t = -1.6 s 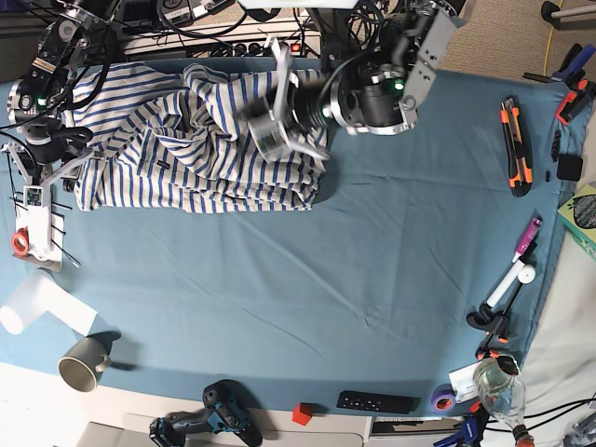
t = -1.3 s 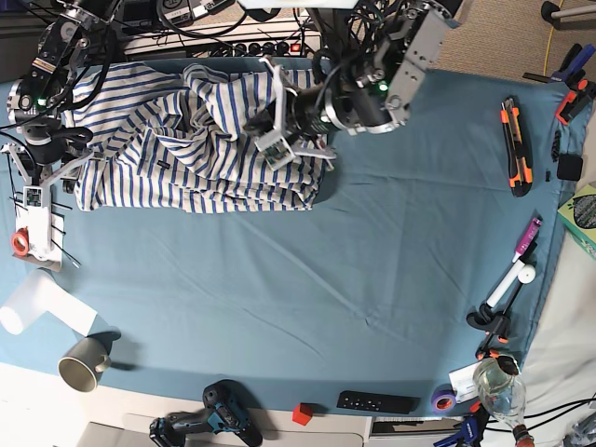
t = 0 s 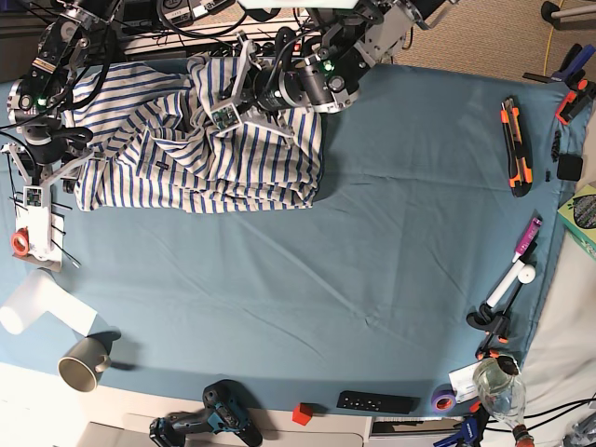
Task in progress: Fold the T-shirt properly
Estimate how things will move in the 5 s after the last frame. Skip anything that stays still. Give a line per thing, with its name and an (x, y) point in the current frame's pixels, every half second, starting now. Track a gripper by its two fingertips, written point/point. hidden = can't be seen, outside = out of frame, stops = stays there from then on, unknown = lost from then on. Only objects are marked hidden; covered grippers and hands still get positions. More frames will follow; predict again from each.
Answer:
robot's left gripper: (221, 104)/(221, 103) (173, 83)/(173, 83) (205, 159)/(205, 159) (188, 156)/(188, 156) (196, 174)/(196, 173) (204, 237)/(204, 237) (252, 276)/(240, 266) (289, 266)/(273, 253) (291, 247)/(275, 234) stops
robot's right gripper: (74, 180)/(56, 178) (74, 180)/(56, 178) (77, 182)/(59, 180) (77, 182)/(60, 180) (82, 180)/(65, 178) (89, 178)/(71, 176) (89, 176)/(67, 171) (101, 177)/(80, 173) (95, 154)/(74, 151) (111, 149)/(90, 148) (117, 146)/(110, 145)

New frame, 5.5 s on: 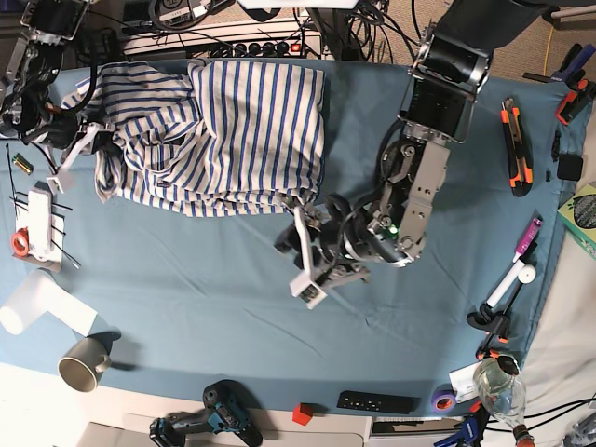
blue and white striped T-shirt: (210, 139) (229, 140) (248, 142) (256, 144) (262, 145) (261, 145) (261, 145) (263, 145) stops
robot's left gripper: (293, 263)/(277, 249) (329, 260)/(311, 246) (384, 251)/(367, 241) (407, 259)/(390, 250) (407, 259)/(390, 250) (414, 259)/(397, 250) (420, 259)/(403, 250) (420, 260)/(403, 251) (420, 260)/(403, 251) (413, 259)/(400, 251) (337, 185)/(336, 185)
robot's right gripper: (122, 140)/(119, 140) (177, 132)/(172, 134) (239, 150)/(234, 152) (294, 148)/(289, 150) (316, 152)/(289, 165) (303, 188)/(273, 206) (163, 154)/(162, 154) (270, 118)/(269, 118) (321, 94)/(320, 94) (247, 160)/(246, 160) (190, 174)/(189, 174)

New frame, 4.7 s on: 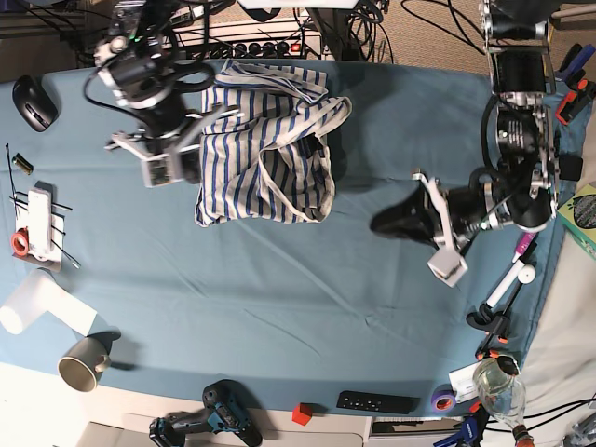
robot's left gripper: (376, 233)/(376, 233) (322, 189)/(322, 188) (231, 175)/(231, 175) (225, 180)/(225, 179) (297, 232)/(296, 232) (301, 252)/(300, 252) (302, 228)/(280, 211) (372, 206)/(342, 189) (392, 169)/(360, 151) (381, 141)/(351, 124) (371, 119)/(342, 103)
robot's right gripper: (200, 169)/(199, 169) (213, 159)/(213, 160) (224, 104)/(223, 105) (223, 103)/(222, 103) (219, 94)/(218, 95) (189, 143)/(188, 143) (147, 213)/(115, 214) (183, 212)/(154, 211) (237, 219)/(212, 218) (249, 196)/(224, 198) (228, 194)/(218, 194)

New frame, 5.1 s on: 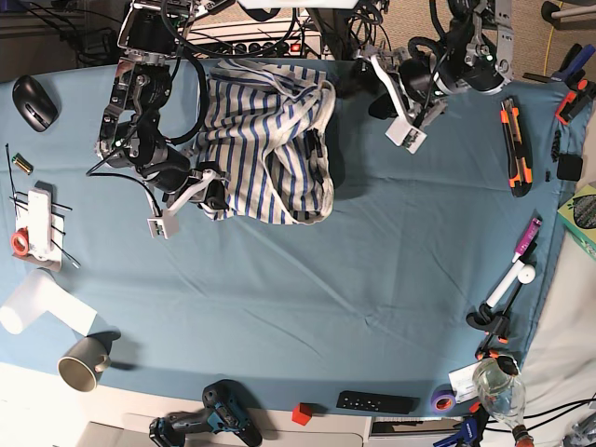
blue and white striped T-shirt: (266, 142) (266, 142) (265, 142) (265, 142) (265, 143) (256, 144) (250, 141) (246, 137) (253, 136) (254, 132) (246, 125)
robot's left gripper: (369, 116)/(338, 99) (320, 88)/(290, 63) (329, 100)/(293, 74) (327, 100)/(292, 75) (310, 103)/(307, 101) (321, 124)/(318, 122) (320, 170)/(318, 167) (321, 216)/(318, 214) (312, 244)/(311, 244) (309, 243)/(308, 243) (318, 248)/(301, 236)
robot's right gripper: (228, 194)/(218, 194) (228, 194)/(218, 195) (228, 194)/(218, 195) (228, 194)/(218, 194) (226, 194)/(219, 194) (211, 199)/(203, 199) (189, 150)/(181, 150) (182, 125)/(174, 124) (207, 119)/(200, 117) (208, 106)/(201, 105) (196, 105)/(187, 104)

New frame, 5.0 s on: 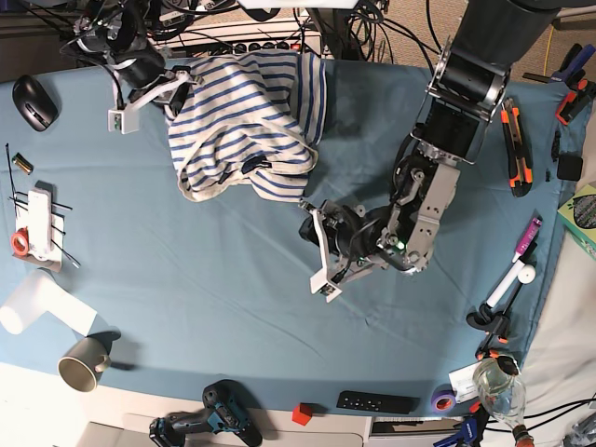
blue and white striped T-shirt: (246, 125) (245, 125) (245, 125) (244, 125) (240, 135) stops
robot's left gripper: (318, 248)/(301, 236) (309, 248)/(294, 234) (239, 154)/(239, 153) (247, 97)/(246, 96) (264, 127)/(264, 127) (274, 135)/(274, 135) (246, 150)/(246, 149) (251, 162)/(250, 161) (271, 184)/(270, 184) (291, 208)/(290, 208) (390, 256)/(390, 255)
robot's right gripper: (196, 105)/(187, 104) (161, 117)/(142, 118) (163, 133)/(163, 133) (210, 130)/(210, 130) (171, 153)/(170, 153) (116, 172)/(116, 172) (157, 153)/(157, 153) (222, 130)/(222, 130) (197, 103)/(197, 103) (160, 85)/(160, 85) (123, 59)/(122, 59)

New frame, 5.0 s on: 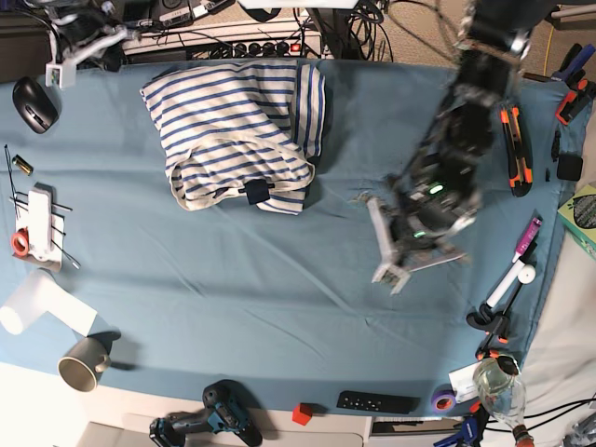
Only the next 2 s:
robot's left gripper: (390, 256)/(390, 255) (461, 121)/(460, 120) outside outside (404, 22)/(404, 22)
robot's right gripper: (123, 59)/(122, 59) (121, 29)/(121, 29) outside outside (233, 5)/(232, 4)

